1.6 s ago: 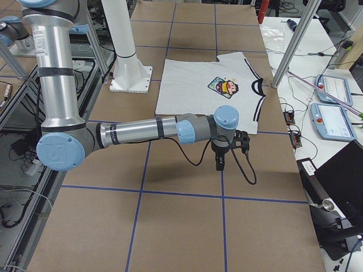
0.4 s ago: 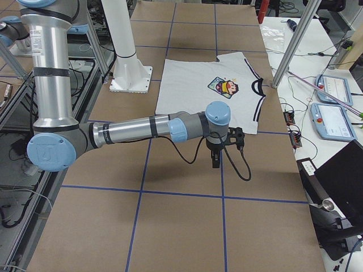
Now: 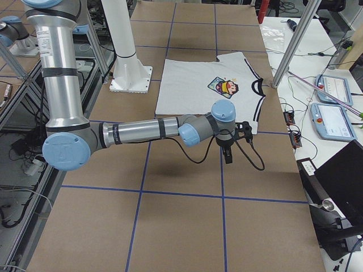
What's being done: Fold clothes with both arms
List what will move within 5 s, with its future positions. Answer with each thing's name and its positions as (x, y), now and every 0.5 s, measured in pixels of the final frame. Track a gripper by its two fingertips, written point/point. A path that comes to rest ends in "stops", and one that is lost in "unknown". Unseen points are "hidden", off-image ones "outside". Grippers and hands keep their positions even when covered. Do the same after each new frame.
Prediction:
robot's left gripper: outside/(213, 1) outside/(213, 1) outside/(213, 1) outside/(213, 1) outside/(213, 1) outside/(213, 1) outside/(213, 1) outside/(213, 1) outside/(213, 1) outside/(213, 1) (223, 3)/(220, 6)
robot's right gripper: (224, 144)/(228, 161) (246, 128)/(248, 142) (257, 120)/(256, 133) (260, 127)/(256, 138) (257, 130)/(255, 138) (257, 132)/(257, 134) (258, 115)/(258, 115) (249, 102)/(249, 102) (253, 99)/(253, 99) (254, 102)/(254, 103) (253, 92)/(252, 100)

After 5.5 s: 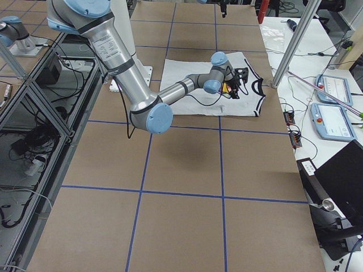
robot's left gripper: (225, 16)/(224, 18) (236, 37)/(235, 41) (240, 47)/(240, 51) (240, 51)/(240, 53) (240, 53)/(240, 55) (242, 54)/(242, 55) (240, 60)/(240, 61) (243, 68)/(243, 68) (244, 69)/(244, 70) (223, 68)/(224, 69) (206, 61)/(206, 61)
robot's right gripper: (241, 86)/(239, 98) (230, 83)/(229, 96) (225, 84)/(224, 97) (225, 84)/(224, 97) (224, 85)/(223, 97) (224, 85)/(223, 97) (224, 85)/(223, 98) (224, 87)/(223, 99) (224, 87)/(223, 99) (204, 86)/(202, 97) (178, 92)/(171, 102)

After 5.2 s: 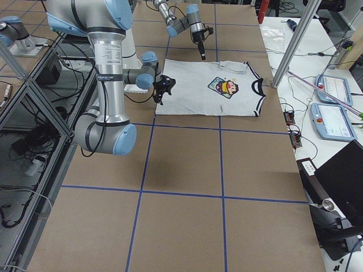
robot's left gripper: (204, 61)/(205, 61) (204, 60)/(205, 60) (204, 60)/(204, 60) (204, 59)/(204, 59) (203, 59)/(204, 59) (191, 58)/(192, 60) (171, 59)/(173, 62) (166, 60)/(168, 64) (166, 61)/(167, 64) (166, 62)/(166, 62) (163, 52)/(163, 53)
robot's right gripper: (170, 96)/(162, 105) (162, 104)/(154, 112) (161, 108)/(153, 114) (160, 111)/(155, 116) (158, 112)/(158, 112) (159, 106)/(159, 106) (161, 105)/(160, 106) (161, 106)/(160, 106) (161, 105)/(160, 106) (161, 105)/(160, 105) (158, 98)/(158, 98)

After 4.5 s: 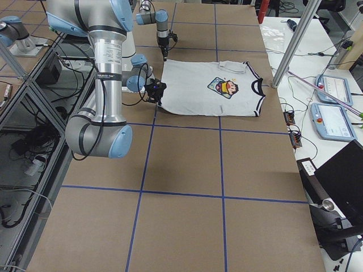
white printed T-shirt: (211, 88) (208, 86) (205, 84) (209, 84) (217, 84) (224, 84) stops
robot's left gripper: (166, 62)/(166, 62) (163, 53)/(163, 53) (161, 51)/(161, 51) (176, 49)/(176, 49) (209, 48)/(209, 48) (229, 47)/(229, 48) (236, 51)/(236, 51) (237, 54)/(237, 54) stops
robot's right gripper: (161, 105)/(160, 105) (158, 98)/(158, 98) (155, 95)/(155, 95) (167, 94)/(167, 95) (202, 90)/(202, 90) (232, 92)/(232, 93) (244, 100)/(244, 101) (246, 105)/(245, 105) (248, 100)/(246, 105) (233, 93)/(228, 101) (212, 100)/(206, 108)

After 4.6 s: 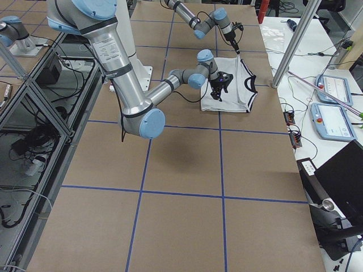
white printed T-shirt: (227, 85) (227, 85) (227, 85) (225, 85) (212, 89) (198, 93) (184, 97) (179, 98) stops
robot's left gripper: (238, 52)/(239, 54) (238, 52)/(239, 54) (238, 52)/(239, 54) (238, 51)/(240, 53) (239, 50)/(240, 52) (233, 49)/(234, 50) (219, 48)/(220, 49) (194, 55)/(195, 56) (184, 63)/(186, 66) (183, 64)/(185, 68) (183, 66)/(185, 68)
robot's right gripper: (226, 94)/(220, 102) (211, 101)/(204, 108) (207, 105)/(201, 112) (204, 109)/(203, 109) (197, 104)/(197, 104) (164, 95)/(164, 95) (144, 91)/(142, 93) (174, 74)/(165, 83) (196, 72)/(187, 83) (198, 74)/(189, 84) (199, 76)/(190, 86)

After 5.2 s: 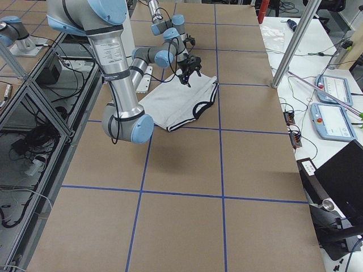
white printed T-shirt: (179, 98) (179, 98) (179, 98) (180, 97) (193, 91) (206, 86) (209, 85) stops
robot's left gripper: (183, 66)/(185, 68) (183, 67)/(184, 69) (184, 67)/(185, 69) (187, 66)/(187, 66) (208, 62)/(208, 62) (238, 64)/(238, 64) (247, 65)/(247, 65) (245, 61)/(247, 63) (242, 56)/(243, 58) (241, 56)/(243, 57) (239, 54)/(241, 56)
robot's right gripper: (200, 77)/(190, 87) (200, 78)/(191, 88) (201, 79)/(192, 89) (205, 80)/(197, 91) (207, 80)/(198, 90) (207, 78)/(198, 89) (205, 76)/(197, 86) (195, 82)/(188, 92) (181, 84)/(178, 93) (177, 86)/(178, 93) (176, 88)/(178, 95)

